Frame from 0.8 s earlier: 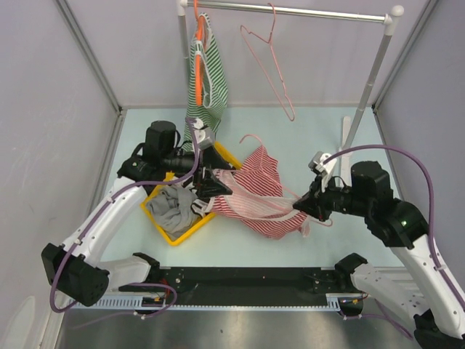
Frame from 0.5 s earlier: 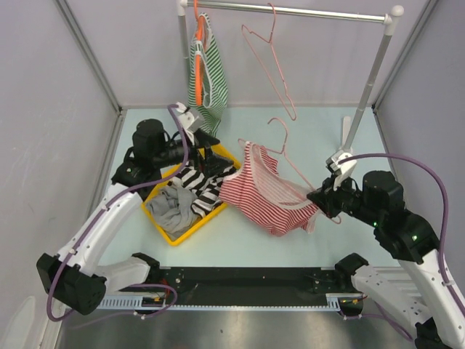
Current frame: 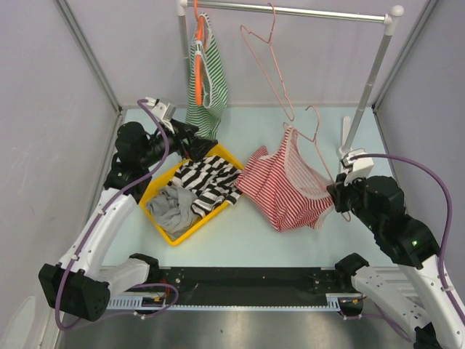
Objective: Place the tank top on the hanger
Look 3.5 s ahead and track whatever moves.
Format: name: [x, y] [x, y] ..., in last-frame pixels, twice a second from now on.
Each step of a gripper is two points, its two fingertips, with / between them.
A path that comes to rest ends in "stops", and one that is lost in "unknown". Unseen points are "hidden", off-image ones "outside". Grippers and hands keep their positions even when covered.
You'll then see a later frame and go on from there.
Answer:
red and white striped tank top: [285, 185] [313, 158] [331, 131] [329, 118] [331, 129] [334, 132] stops
pink wire hanger: [319, 162] [351, 129] [365, 82] [370, 60] [363, 74] [368, 78] [371, 79] [372, 78]
robot's left gripper: [199, 128]/[217, 140] [194, 131]/[211, 140] [187, 130]/[205, 138] [186, 130]/[203, 138] [183, 129]/[201, 138] [182, 131]/[200, 139] [177, 131]/[197, 139] [127, 147]/[154, 144]
robot's right gripper: [330, 185]/[330, 185] [364, 153]/[364, 153] [369, 109]/[369, 108] [373, 87]/[374, 87] [365, 100]/[366, 100] [372, 106]/[372, 106] [357, 103]/[387, 105] [357, 129]/[389, 129]

